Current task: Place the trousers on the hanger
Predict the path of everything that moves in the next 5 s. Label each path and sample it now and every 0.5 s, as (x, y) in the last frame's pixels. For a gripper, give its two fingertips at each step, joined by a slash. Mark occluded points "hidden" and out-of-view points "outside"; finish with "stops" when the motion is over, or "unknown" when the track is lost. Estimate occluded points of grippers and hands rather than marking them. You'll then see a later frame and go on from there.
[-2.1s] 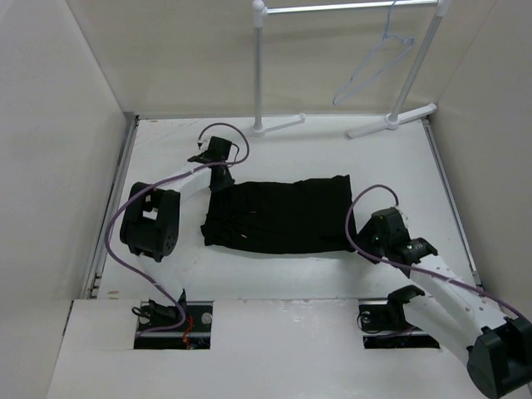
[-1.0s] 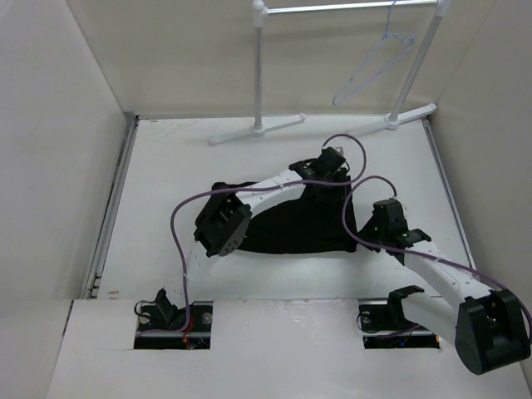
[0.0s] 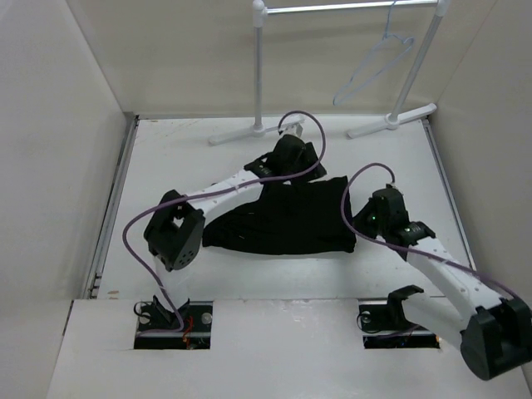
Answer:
black trousers: (280, 216) (275, 216) (272, 216) (269, 216) (254, 222) stops
light blue wire hanger: (378, 62) (378, 62) (378, 62) (378, 62) (378, 62) (378, 61) (377, 59) (378, 66) (342, 149) (340, 181) (349, 202)
robot's left gripper: (313, 177)/(325, 173) (262, 204)/(272, 199) (241, 186)/(251, 179) (216, 224)/(226, 216) (199, 210)/(208, 201) (213, 204)/(223, 198) (216, 208)/(226, 202) (220, 185)/(231, 179) (283, 151)/(301, 149) (325, 176)/(342, 178) (344, 185)/(347, 185)
robot's right gripper: (347, 223)/(348, 223) (332, 240)/(332, 240) (323, 204)/(326, 206) (325, 190)/(330, 195) (338, 136)/(340, 137) (346, 72)/(358, 81) (342, 77)/(342, 78) (349, 69)/(350, 69) (322, 167)/(323, 168) (324, 209)/(324, 209) (327, 222)/(328, 222)

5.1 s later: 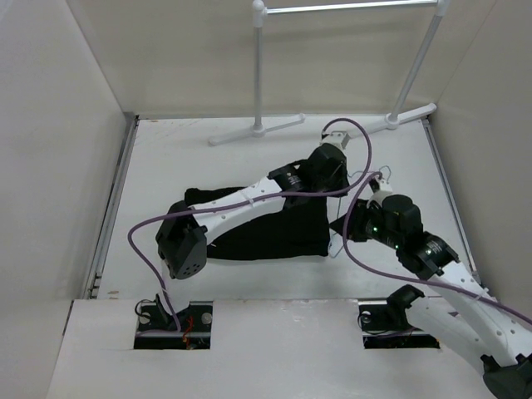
black trousers: (254, 222) (254, 222) (254, 222) (254, 222) (261, 219) (279, 212) (289, 210) (293, 213) (293, 213) (293, 208) (296, 198)
light blue wire hanger: (350, 204) (344, 219) (333, 219) (328, 218) (317, 214) (295, 208) (286, 222) (275, 219) (284, 215) (286, 196) (292, 169)
robot's left gripper: (347, 187)/(349, 187) (336, 203)/(338, 203) (319, 207)/(320, 207) (316, 208)/(317, 208) (306, 211)/(307, 210) (277, 208)/(279, 207) (267, 219)/(269, 218) (268, 207)/(269, 206) (281, 202)/(282, 202) (289, 180)/(291, 180) (301, 147)/(304, 147)
robot's right gripper: (330, 224)/(333, 224) (360, 220)/(361, 220) (331, 210)/(339, 215) (318, 209)/(329, 217) (324, 207)/(324, 208) (346, 201)/(346, 202) (354, 188)/(354, 188) (359, 196)/(360, 197) (355, 198)/(357, 200) (362, 180)/(373, 192) (337, 188)/(345, 184)

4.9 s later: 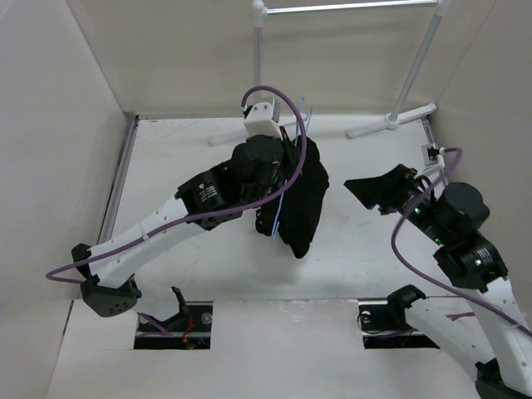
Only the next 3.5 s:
black trousers: (295, 195) (297, 207) (302, 196) (319, 185) (322, 140) (323, 105) (340, 109) (342, 99)
light blue wire hanger: (290, 166) (298, 177) (306, 174) (319, 151) (327, 102) (333, 64) (343, 63) (343, 60)
robot's left gripper: (297, 149)/(299, 149) (312, 158)/(315, 158) (311, 156)/(314, 157) (249, 138)/(286, 131) (197, 176)/(230, 164) (192, 198)/(221, 185) (193, 202)/(222, 188) (182, 206)/(210, 190)
robot's right gripper: (346, 179)/(357, 181) (286, 197)/(299, 191) (286, 195)/(286, 195) (297, 175)/(297, 175) (307, 83)/(307, 83) (312, 70)/(312, 70) (316, 75)/(318, 77) (325, 61)/(339, 77)

